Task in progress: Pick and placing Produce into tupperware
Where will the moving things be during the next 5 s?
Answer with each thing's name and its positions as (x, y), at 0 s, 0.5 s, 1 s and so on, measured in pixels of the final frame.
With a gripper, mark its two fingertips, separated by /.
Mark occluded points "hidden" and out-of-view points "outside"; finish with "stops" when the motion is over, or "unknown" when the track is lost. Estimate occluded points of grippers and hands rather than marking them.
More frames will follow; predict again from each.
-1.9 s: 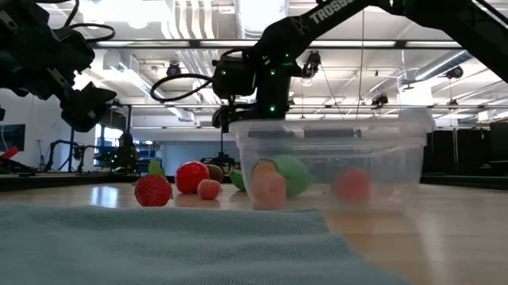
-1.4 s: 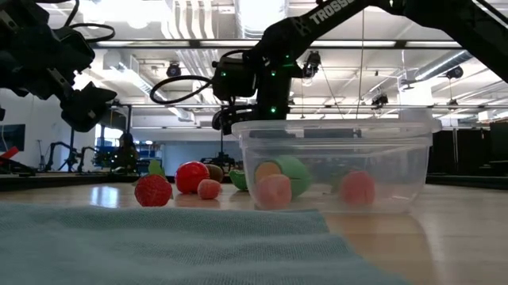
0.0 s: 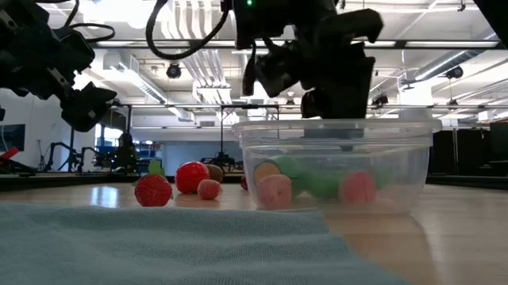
robot's right gripper: (357, 137)/(349, 147) (261, 92)/(271, 106) (243, 109)/(259, 119) (255, 129)/(274, 137) (246, 155)/(266, 163) (244, 179)/(265, 184) (247, 182)/(268, 186) (268, 168)/(273, 166) (264, 170)/(257, 169) (268, 178)/(259, 177) (262, 180)/(254, 178)

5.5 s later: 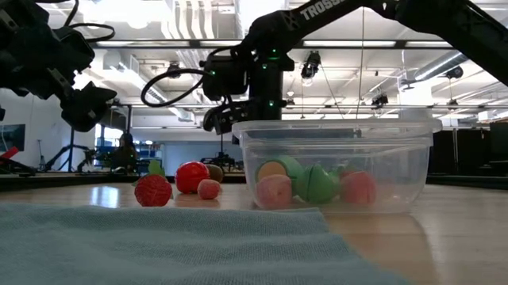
robot's left gripper: (112, 99)/(90, 71) (112, 99)/(90, 71) (112, 99)/(90, 71) (112, 99)/(90, 71) (112, 100)/(90, 72) (118, 93)/(95, 68) (138, 79)/(128, 55) (139, 81)/(132, 56) (139, 70)/(130, 44) (138, 34)/(125, 5) outside
robot's right gripper: (264, 187)/(259, 186) (253, 153)/(251, 153) (314, 111)/(308, 115) (314, 147)/(309, 151) (263, 88)/(262, 100) (259, 37)/(256, 50) (300, 18)/(305, 33) outside outside outside/(337, 18) (357, 24)/(345, 48)

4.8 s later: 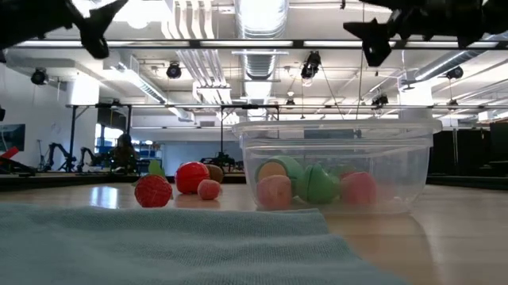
robot's left gripper: (134, 2)/outside outside (188, 25)/(190, 5) (217, 63)/(221, 47) (223, 89)/(230, 75) (219, 92)/(226, 81) (194, 130)/(205, 124) (198, 149)/(204, 149) (200, 164)/(208, 163) (205, 173)/(214, 174) (207, 173)/(216, 173)
robot's right gripper: outside/(342, 24) (366, 30)/(354, 53) (385, 24)/(368, 47) (390, 37)/(374, 59) (384, 52)/(371, 73) stops

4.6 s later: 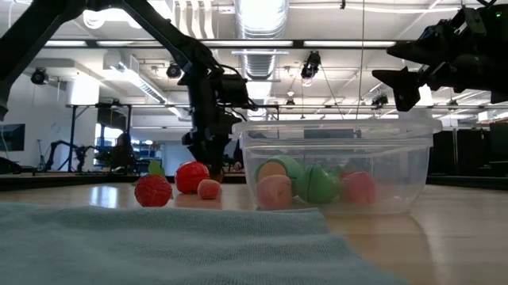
brown kiwi: (211, 175) (211, 175) (211, 175) (218, 145) (246, 85) (289, 109) (337, 153) (382, 176) stops
shiny red tomato: (192, 177) (192, 177) (192, 177) (192, 177) (192, 177) (192, 177) (192, 177) (192, 177) (192, 177) (194, 177) (220, 123)
robot's left gripper: (209, 172)/(217, 172) (209, 173)/(217, 173) (204, 178)/(211, 179) (209, 160)/(215, 159) (248, 88)/(250, 70) (277, 129)/(280, 108) (294, 104)/(294, 67) (212, 124)/(205, 124) (203, 159)/(189, 166) (204, 185)/(190, 192) (217, 155)/(209, 158)

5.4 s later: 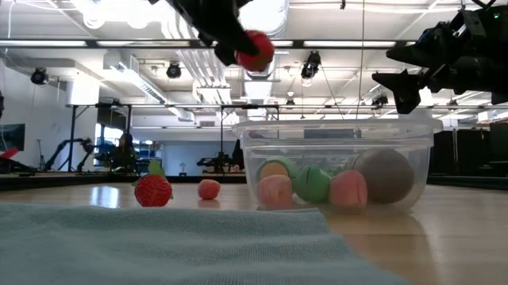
shiny red tomato: (253, 51) (286, 74) (333, 164) (330, 170) stops
small pink fruit: (209, 189) (209, 189) (209, 189) (209, 189) (209, 189) (208, 189) (232, 113) (254, 101) (262, 166) stops
robot's left gripper: (264, 67)/(257, 55) (294, 91)/(288, 81) (298, 90)/(294, 73) (212, 151)/(185, 153) (215, 188)/(199, 195) (217, 194)/(206, 198) (224, 149)/(221, 149) (275, 104)/(267, 96) (228, 114)/(212, 107) (166, 144)/(119, 149) (177, 169)/(126, 179)

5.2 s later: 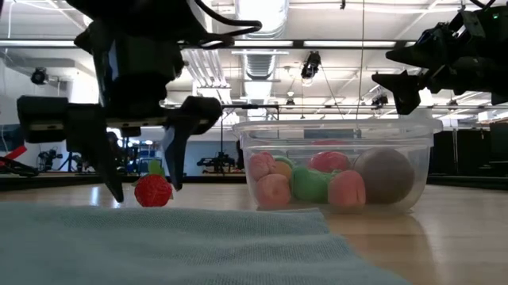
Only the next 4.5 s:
red strawberry with green leaves: (153, 188) (172, 189) (191, 190) (198, 190) stops
robot's left gripper: (179, 186)/(128, 196) (171, 203)/(143, 209) (188, 170)/(172, 173) (193, 180)/(182, 174) (194, 164)/(201, 136) (176, 173)/(198, 150) (190, 165)/(203, 144) (198, 188)/(208, 173) (199, 205)/(206, 200) (202, 203)/(205, 202)

